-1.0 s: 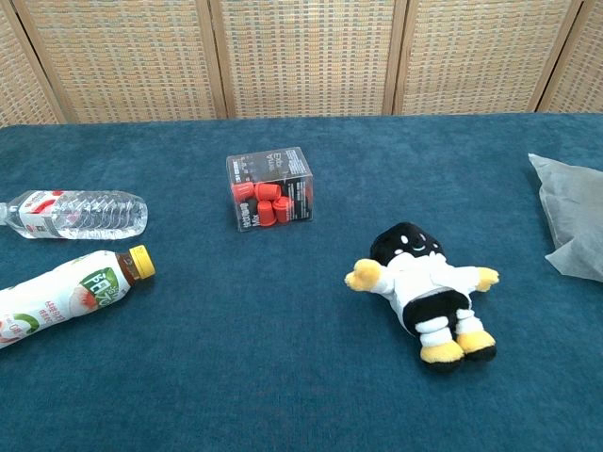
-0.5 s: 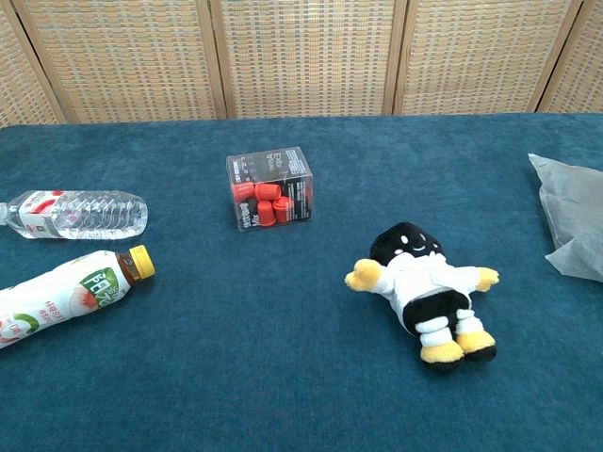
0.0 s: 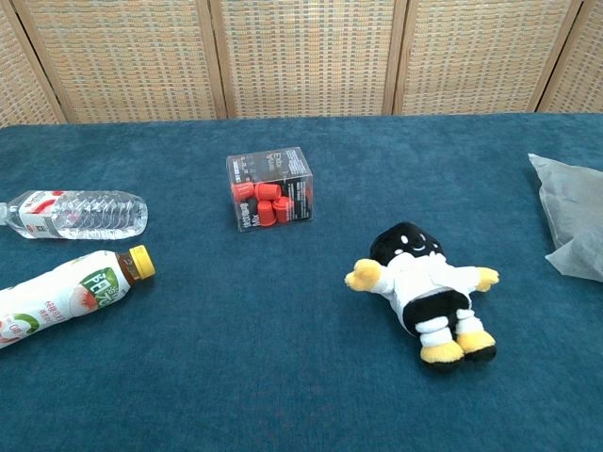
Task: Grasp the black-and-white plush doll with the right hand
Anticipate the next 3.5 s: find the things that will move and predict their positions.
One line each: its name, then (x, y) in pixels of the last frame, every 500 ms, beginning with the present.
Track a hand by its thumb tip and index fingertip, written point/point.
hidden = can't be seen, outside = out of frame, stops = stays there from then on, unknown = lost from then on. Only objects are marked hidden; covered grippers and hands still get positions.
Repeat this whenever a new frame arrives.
five-fingered robot hand: outside (601, 240)/(574, 139) (485, 256)/(422, 169) (412, 261)/(374, 205) (373, 270)/(345, 223) (364, 281)/(340, 239) (373, 287)/(353, 253) (374, 291)/(359, 263)

